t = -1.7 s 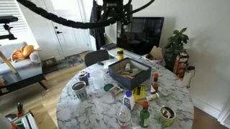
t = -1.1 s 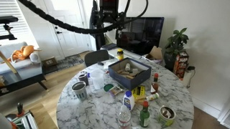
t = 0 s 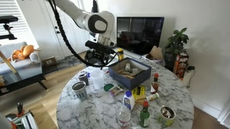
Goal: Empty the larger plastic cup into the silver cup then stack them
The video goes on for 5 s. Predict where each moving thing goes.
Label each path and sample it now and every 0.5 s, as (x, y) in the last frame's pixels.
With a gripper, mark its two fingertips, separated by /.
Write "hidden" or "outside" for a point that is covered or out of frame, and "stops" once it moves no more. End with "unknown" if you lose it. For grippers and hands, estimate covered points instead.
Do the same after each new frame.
large translucent plastic cup: (97, 79) (97, 79) (97, 79) (97, 79) (97, 79) (97, 75) (94, 70) (90, 68) (88, 70) (77, 73) (75, 74)
gripper: (101, 70)/(89, 66) (102, 73)/(92, 68) (106, 78)/(97, 74) (105, 80)/(101, 77) (103, 79)/(103, 78) (105, 74)/(104, 73) (101, 62)/(100, 62) (95, 60)/(95, 60) (94, 60)/(93, 61) (81, 63)/(80, 63) (80, 63)/(80, 64)

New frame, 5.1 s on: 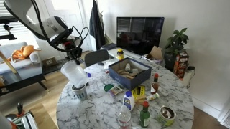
large translucent plastic cup: (74, 74) (73, 77) (72, 80) (74, 78) (76, 77) (78, 76) (80, 75) (80, 73) (82, 71) stops
gripper: (79, 64)/(79, 64) (75, 69)/(75, 69) (74, 71)/(74, 71) (76, 69)/(75, 69) (77, 67)/(77, 67) (80, 66)/(80, 67) (80, 65)/(80, 66) (79, 64)/(79, 65) (80, 63)/(80, 63) stops

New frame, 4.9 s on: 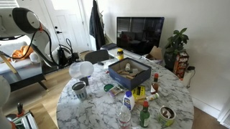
large translucent plastic cup: (81, 70) (83, 72) (84, 73) (86, 74) (91, 76) (95, 75) (96, 76) (97, 78) (97, 79) stops
gripper: (80, 62)/(80, 62) (81, 63)/(81, 64) (87, 63)/(87, 63) (87, 64)/(87, 64) (92, 66)/(92, 66) (99, 70)/(99, 70) (100, 72)/(99, 72) (101, 75)/(100, 75) (100, 77)/(100, 77) (100, 78)/(98, 76) (103, 77)/(95, 73)

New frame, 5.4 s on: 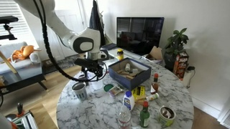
silver cup with green stripes: (80, 91) (80, 91) (80, 91) (80, 91) (80, 91) (80, 88) (82, 77) (86, 71) (89, 67) (93, 69) (94, 75)
gripper: (98, 80)/(87, 77) (89, 85)/(78, 83) (86, 89)/(79, 87) (87, 91)/(79, 89) (84, 91)/(82, 91) (84, 88)/(83, 88) (86, 73)/(85, 73) (86, 63)/(86, 63) (91, 67)/(91, 66) (95, 69)/(95, 68) (95, 73)/(94, 72)

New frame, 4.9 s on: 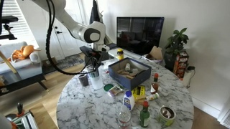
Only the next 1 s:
silver cup with green stripes: (93, 72) (96, 80) (96, 80)
gripper: (95, 72)/(94, 71) (97, 73)/(94, 70) (98, 65)/(94, 60)

